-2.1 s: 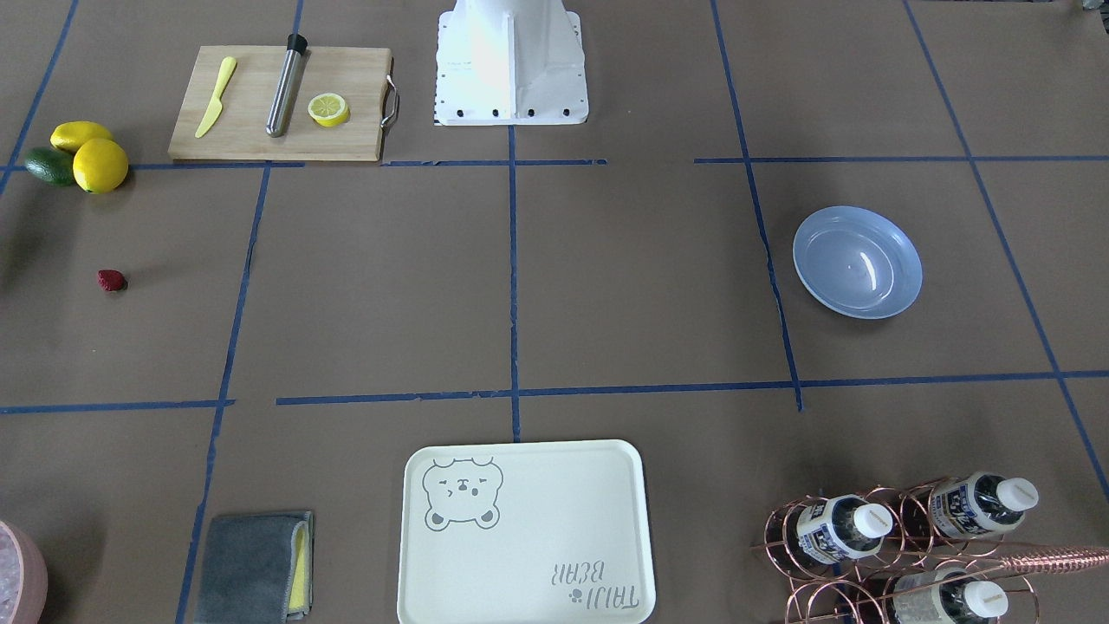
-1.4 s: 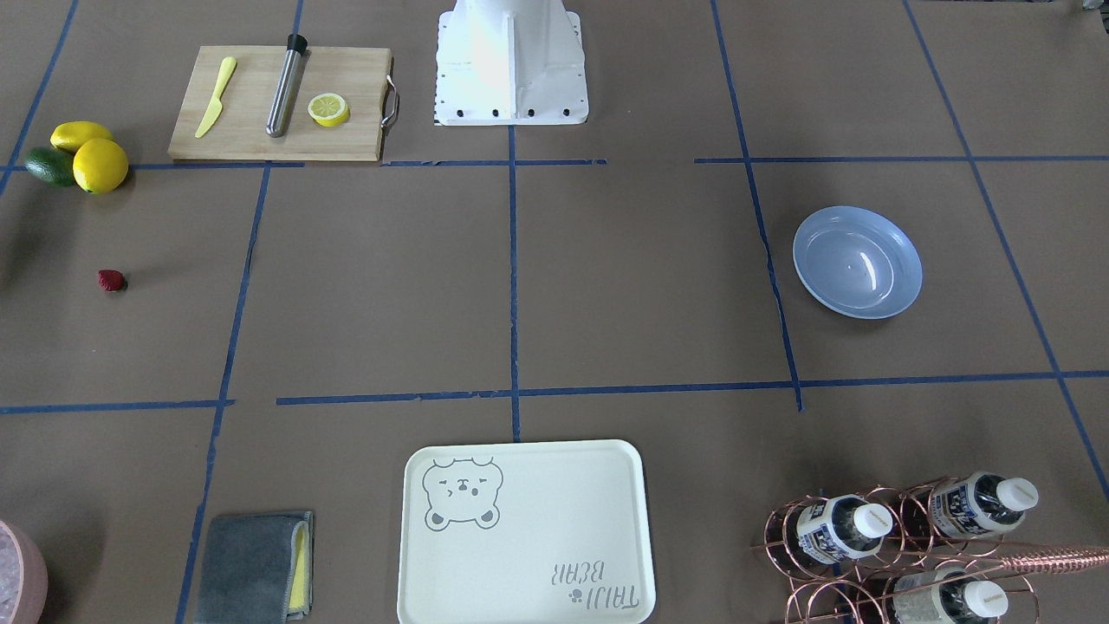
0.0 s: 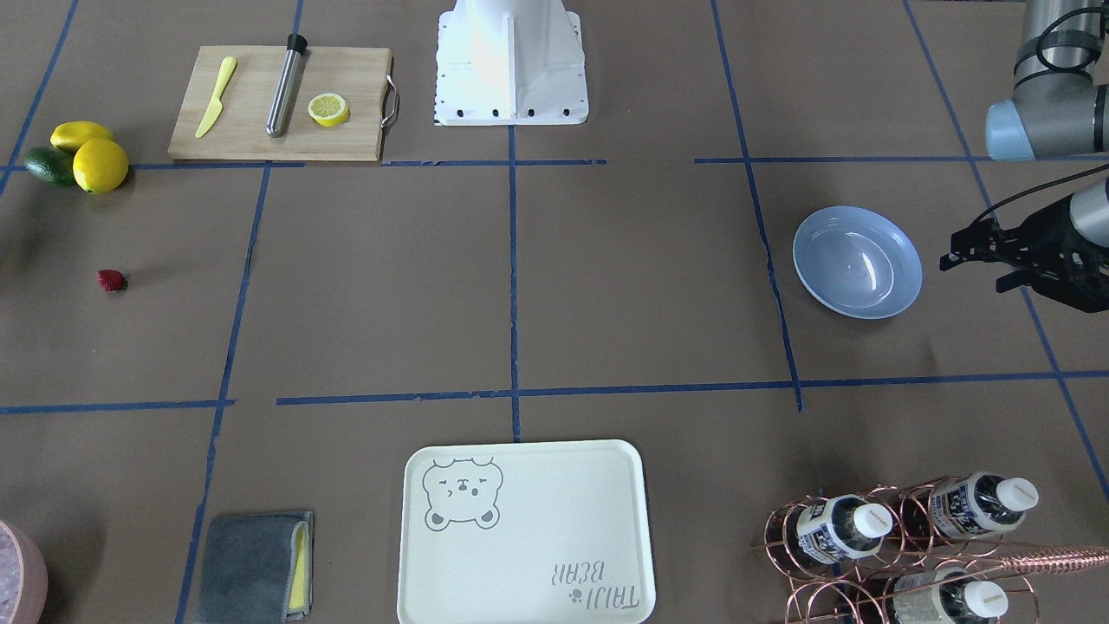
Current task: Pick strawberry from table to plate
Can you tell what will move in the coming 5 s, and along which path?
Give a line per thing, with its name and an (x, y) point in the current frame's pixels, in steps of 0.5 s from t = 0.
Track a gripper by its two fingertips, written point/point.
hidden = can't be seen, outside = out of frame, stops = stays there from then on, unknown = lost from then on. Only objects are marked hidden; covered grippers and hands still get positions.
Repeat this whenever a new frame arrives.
blue plate: (858, 262) (858, 262) (858, 262) (858, 262) (856, 262) (853, 263) (760, 261) (665, 258) (575, 262) (519, 272) (517, 275)
robot's left gripper: (993, 287)/(941, 266) (954, 290)/(904, 272) (937, 291)/(898, 276) (928, 290)/(894, 278) (922, 289)/(892, 277) (905, 284)/(899, 282) (858, 276)/(855, 275) (723, 262)/(720, 262) (602, 254)/(599, 253) (579, 270)/(575, 269) (576, 271)/(573, 271)

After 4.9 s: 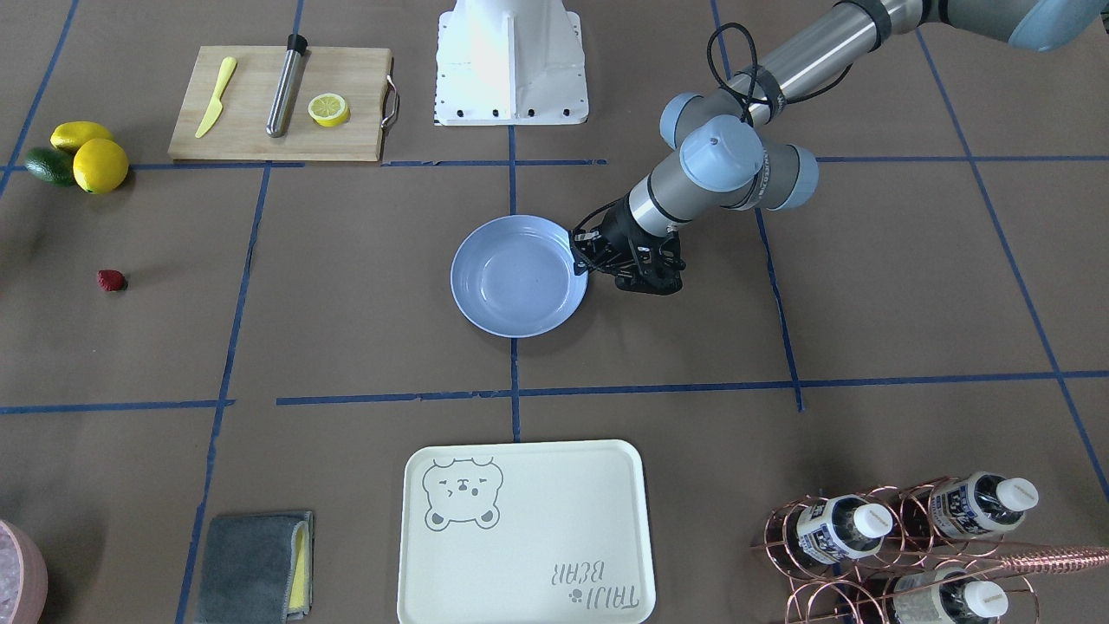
red strawberry: (111, 279) (111, 279) (111, 279) (111, 279) (111, 279) (111, 279) (111, 279) (111, 279) (111, 279) (125, 274) (222, 270)
robot's left gripper: (577, 272)/(574, 271) (573, 269)/(570, 269) (579, 268)/(557, 263) (584, 267)/(551, 259) (585, 266)/(551, 258) (587, 267)/(553, 259) (588, 267)/(554, 260) (588, 268)/(554, 260) (588, 268)/(554, 260) (588, 268)/(554, 259) (610, 259)/(577, 250)
robot's right gripper: outside outside (34, 257)/outside (95, 259)/(31, 270) (123, 266)/(62, 274) (141, 283)/(84, 289) (134, 291)/(96, 294) (133, 288)/(90, 292) (128, 290)/(102, 292) (137, 284)/(117, 287) (240, 285)/(220, 285)

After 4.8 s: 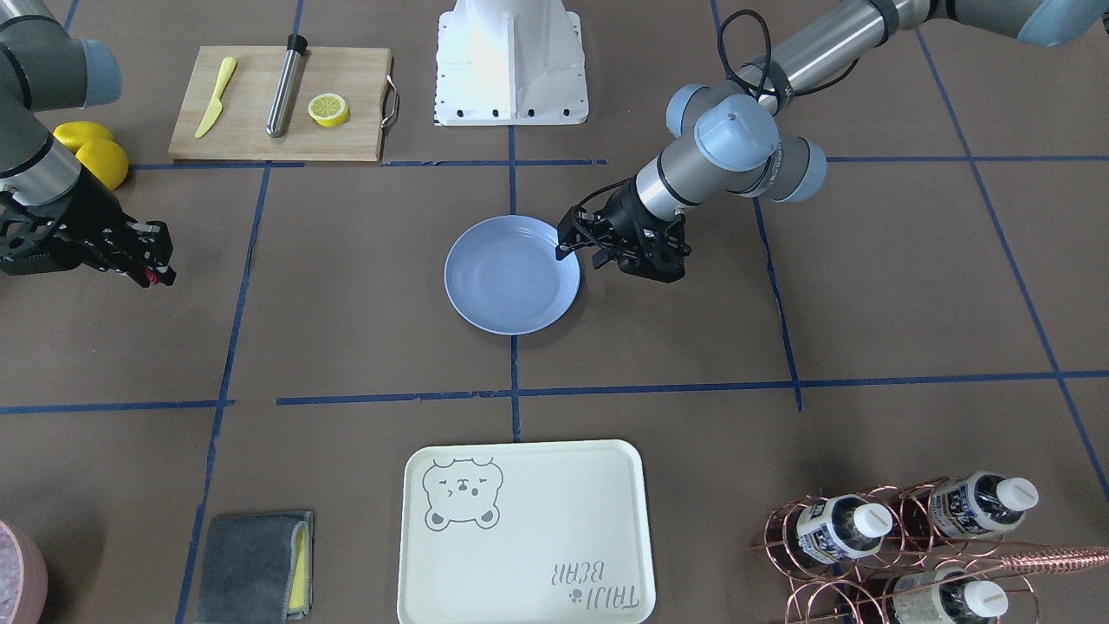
red strawberry: (154, 274) (293, 266) (425, 265) (498, 267) (510, 268) stops
robot's left gripper: (590, 264)/(556, 256) (646, 267)/(614, 258) (692, 288)/(657, 275) (757, 294)/(721, 278) (771, 293)/(735, 277) (772, 293)/(735, 276) (772, 292)/(735, 276) (773, 292)/(735, 276) (773, 291)/(735, 275) (779, 290)/(741, 273) (858, 282)/(818, 265)
robot's right gripper: (171, 282)/(150, 284) (344, 275)/(324, 275) (477, 266)/(458, 263) (511, 280)/(493, 276) (522, 280)/(503, 276) (520, 284)/(501, 280) (518, 286)/(500, 281) (518, 284)/(500, 280) (524, 285)/(494, 278) (536, 283)/(480, 271) (419, 254)/(358, 245)

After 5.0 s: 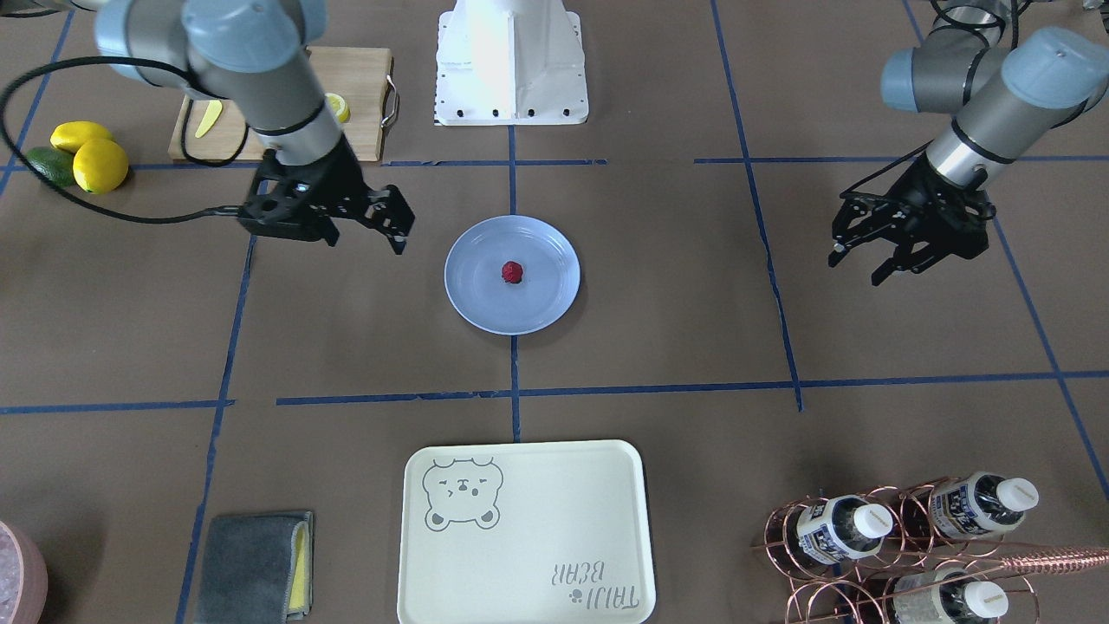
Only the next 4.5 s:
robot's left gripper: (868, 282)/(828, 265) (1037, 276)/(990, 258) outside outside outside outside outside outside stops
robot's right gripper: (404, 252)/(343, 244) (172, 242)/(100, 244) outside outside outside outside outside outside outside outside

